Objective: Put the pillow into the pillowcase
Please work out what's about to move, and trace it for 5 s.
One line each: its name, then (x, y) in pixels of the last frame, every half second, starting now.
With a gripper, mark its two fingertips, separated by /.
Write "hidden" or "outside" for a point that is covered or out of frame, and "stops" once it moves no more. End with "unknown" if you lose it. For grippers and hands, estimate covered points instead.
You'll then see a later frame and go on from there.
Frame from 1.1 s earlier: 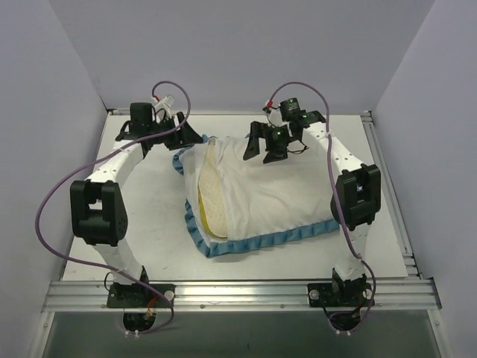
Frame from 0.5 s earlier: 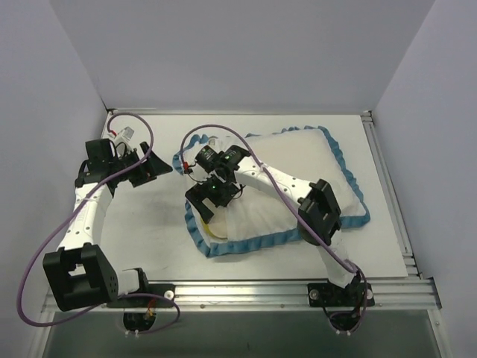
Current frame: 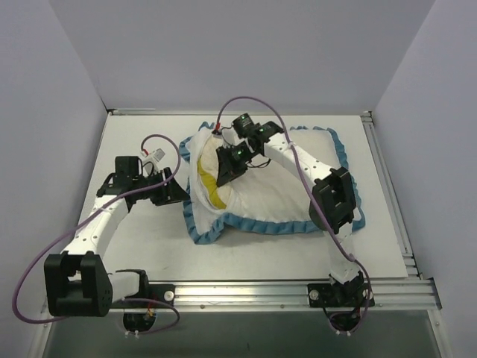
robot's left gripper: (182, 198)/(190, 196) (200, 195)/(211, 192) (198, 195)/(210, 190) (201, 197)/(212, 192) (196, 197)/(206, 192) (201, 197)/(213, 193) (211, 205)/(218, 203) (219, 187)/(219, 187) (189, 175)/(200, 174) (177, 184)/(191, 183) (204, 176)/(217, 181)
robot's right gripper: (217, 186)/(219, 186) (217, 181)/(219, 181) (218, 183)/(220, 183) (218, 183)/(220, 183) (223, 180)/(224, 181) (223, 181)/(224, 181) (222, 180)/(224, 180) (214, 196)/(216, 196) (230, 178)/(233, 178) (241, 198)/(255, 193) (246, 202)/(260, 196)

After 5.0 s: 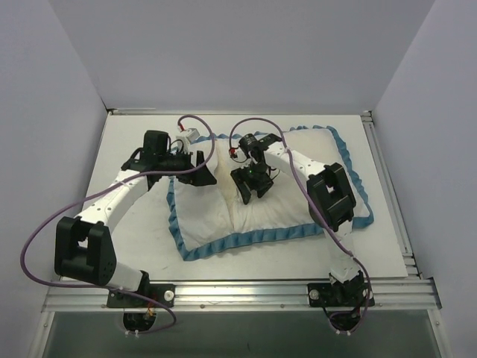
cream pillow with yellow edge: (271, 187) (271, 187) (272, 186) (264, 172) (257, 161) (257, 161) (256, 160) hidden hidden hidden hidden
blue-ruffled pillowcase: (264, 189) (264, 189) (269, 187) (260, 173) (253, 163) (253, 163) (255, 155) (258, 157) (254, 196) (253, 189) (253, 189)
robot's left gripper: (203, 176)/(216, 180) (202, 176)/(213, 179) (225, 177)/(228, 178) (175, 149)/(190, 152) (158, 185)/(171, 199) (171, 189)/(178, 206) (163, 179)/(163, 179) (140, 130)/(140, 130) (153, 125)/(153, 125) (127, 114)/(150, 118) (152, 176)/(172, 176)
robot's right gripper: (246, 202)/(260, 196) (249, 184)/(257, 181) (285, 192)/(292, 192) (253, 173)/(269, 171) (312, 211)/(336, 201) (325, 229)/(343, 220) (341, 193)/(344, 192) (391, 141)/(396, 141) (364, 137)/(368, 137) (355, 128)/(385, 126) (325, 188)/(349, 191)

